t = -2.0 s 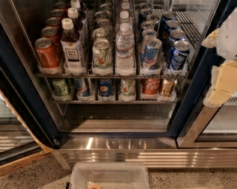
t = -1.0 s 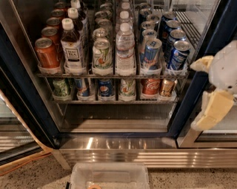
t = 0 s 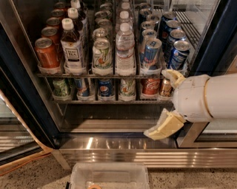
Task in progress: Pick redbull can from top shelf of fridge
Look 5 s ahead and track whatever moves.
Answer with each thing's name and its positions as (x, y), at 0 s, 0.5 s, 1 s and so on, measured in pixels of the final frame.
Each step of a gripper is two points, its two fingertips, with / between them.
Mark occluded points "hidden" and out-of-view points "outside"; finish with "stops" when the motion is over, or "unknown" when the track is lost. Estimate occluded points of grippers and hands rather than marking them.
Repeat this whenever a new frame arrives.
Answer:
robot gripper with yellow fingers: (162, 72)/(144, 133) (164, 64)/(142, 124) (167, 61)/(143, 120) (172, 53)/(140, 110) (166, 55)/(139, 102) (162, 57)/(140, 94) (163, 52)/(141, 85) (164, 47)/(140, 76) (161, 46)/(136, 72) (166, 45)/(136, 75) (161, 48)/(138, 71)

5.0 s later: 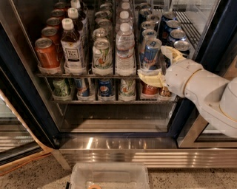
blue and silver Red Bull can: (151, 54) (151, 54) (151, 54) (151, 54) (151, 54) (149, 54) (146, 54) (145, 54) (144, 54) (144, 45) (149, 30)
robot gripper with yellow fingers: (161, 48)/(138, 71) (168, 45)/(136, 75) (168, 48)/(135, 76) (165, 50)/(133, 76) (162, 49)/(130, 75) (158, 47)/(131, 68) (155, 46)/(136, 59) (152, 45)/(135, 59) (151, 44)/(135, 57) (151, 35)/(134, 47) (159, 17)/(137, 27)

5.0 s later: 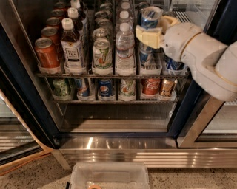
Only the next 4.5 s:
blue and silver Red Bull can: (149, 30) (163, 24) (183, 28) (178, 35) (173, 39) (157, 69) (153, 98) (150, 93) (137, 79) (128, 69)
robot gripper with yellow fingers: (159, 17)/(137, 27) (175, 8)/(149, 21) (194, 7)/(167, 24) (189, 12)/(161, 33) (184, 15)/(155, 39) (168, 45)/(138, 71) (164, 76)/(133, 100) (160, 70)/(129, 95) (147, 52)/(113, 83) (139, 39)/(103, 75)

